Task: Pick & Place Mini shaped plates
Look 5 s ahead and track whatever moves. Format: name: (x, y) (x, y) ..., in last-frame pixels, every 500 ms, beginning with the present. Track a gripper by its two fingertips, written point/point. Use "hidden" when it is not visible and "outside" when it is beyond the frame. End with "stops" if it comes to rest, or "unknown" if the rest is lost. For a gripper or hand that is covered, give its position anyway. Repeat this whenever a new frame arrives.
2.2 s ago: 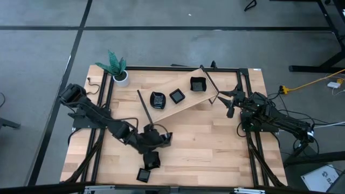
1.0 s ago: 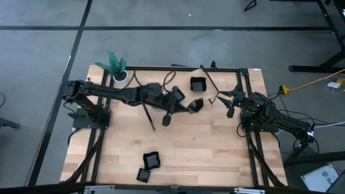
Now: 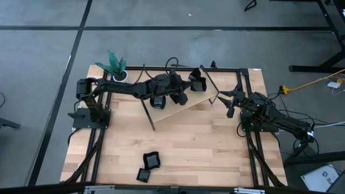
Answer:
black wavy square plate: (195, 77) (193, 78) (195, 81) (198, 84) stops
robot's left gripper: (192, 83)/(193, 83) (192, 83)/(192, 83) (191, 81)/(192, 83) (194, 89)/(195, 92) (185, 96)/(186, 99) (174, 119)/(174, 123) (164, 139)/(163, 143) (153, 152)/(153, 156) (157, 165)/(157, 168) (151, 155)/(151, 158) (150, 153)/(150, 156)

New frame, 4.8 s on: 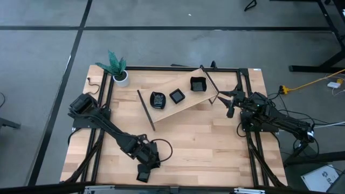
black wavy square plate: (151, 160) (151, 159) (153, 160) (153, 161) (153, 162) (153, 163) (154, 163) (158, 161) (163, 158) stops
robot's left gripper: (149, 154)/(149, 157) (150, 153)/(151, 157) (153, 156)/(153, 159) (153, 157)/(154, 160) (153, 157)/(154, 160) (157, 161)/(156, 164) (158, 162)/(158, 163) (164, 159)/(164, 159) (173, 149)/(173, 149) (170, 154)/(170, 154) (160, 164)/(160, 167)

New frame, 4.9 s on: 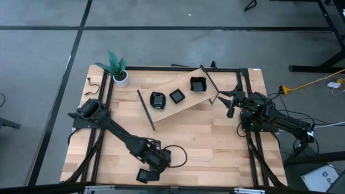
black wavy square plate: (163, 158) (163, 158) (163, 158) (163, 158) (165, 157) (170, 153) (184, 140) (200, 122) (202, 98) (198, 79) (197, 82)
robot's left gripper: (161, 163)/(161, 165) (160, 162)/(159, 168) (160, 163)/(159, 170) (161, 163)/(160, 169) (161, 165)/(161, 166) (166, 161)/(166, 161) (180, 148)/(180, 148) (197, 129)/(197, 129) (199, 104)/(199, 104) (197, 84)/(197, 84) (195, 87)/(195, 87)

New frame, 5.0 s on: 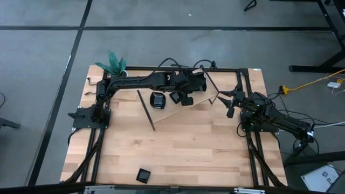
small black square plate: (143, 176) (143, 176) (143, 176) (143, 176) (143, 176) (143, 176) (143, 176) hidden (148, 174) (158, 164) (172, 150)
robot's left gripper: (195, 87)/(195, 87) (195, 86)/(195, 89) (196, 90)/(196, 94) (188, 100)/(189, 105) (175, 117)/(176, 121) (164, 137)/(165, 142) (147, 159)/(147, 164) (141, 175)/(141, 175) (144, 173)/(144, 173) (159, 163)/(159, 163) (174, 146)/(174, 146)

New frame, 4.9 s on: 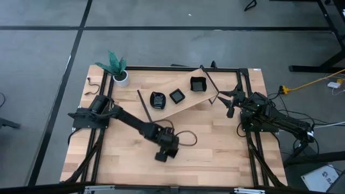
robot's left gripper: (171, 149)/(171, 149) (180, 140)/(180, 140) (181, 140)/(181, 140) (181, 138)/(181, 139) (181, 138)/(181, 138) (178, 140)/(178, 140) (169, 145)/(169, 145) (165, 154)/(165, 154) stops
robot's right gripper: (218, 97)/(219, 92) (218, 97)/(219, 93) (219, 95)/(220, 91) (221, 106)/(221, 100) (225, 111)/(224, 104) (210, 119)/(209, 113) (195, 137)/(193, 131) (187, 146)/(185, 141) (183, 149)/(181, 145) (180, 152)/(177, 147) (180, 149)/(178, 147)

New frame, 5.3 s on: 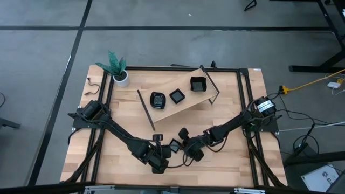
robot's left gripper: (166, 153)/(166, 153) (166, 153)/(166, 153) (166, 153)/(166, 153) (167, 150)/(167, 150) (168, 146)/(168, 149) (170, 141)/(169, 146) (172, 141)/(170, 144) (175, 144)/(174, 148) (173, 145)/(173, 148) (168, 148)/(168, 151) (169, 147)/(169, 151)
robot's right gripper: (179, 149)/(178, 147) (179, 148)/(179, 148) (177, 144)/(177, 144) (178, 144)/(178, 144) (178, 146)/(178, 146) (178, 146)/(178, 146) (178, 146)/(178, 146) (179, 147)/(179, 147) (180, 141)/(180, 141) (184, 134)/(184, 134) (185, 132)/(185, 128)

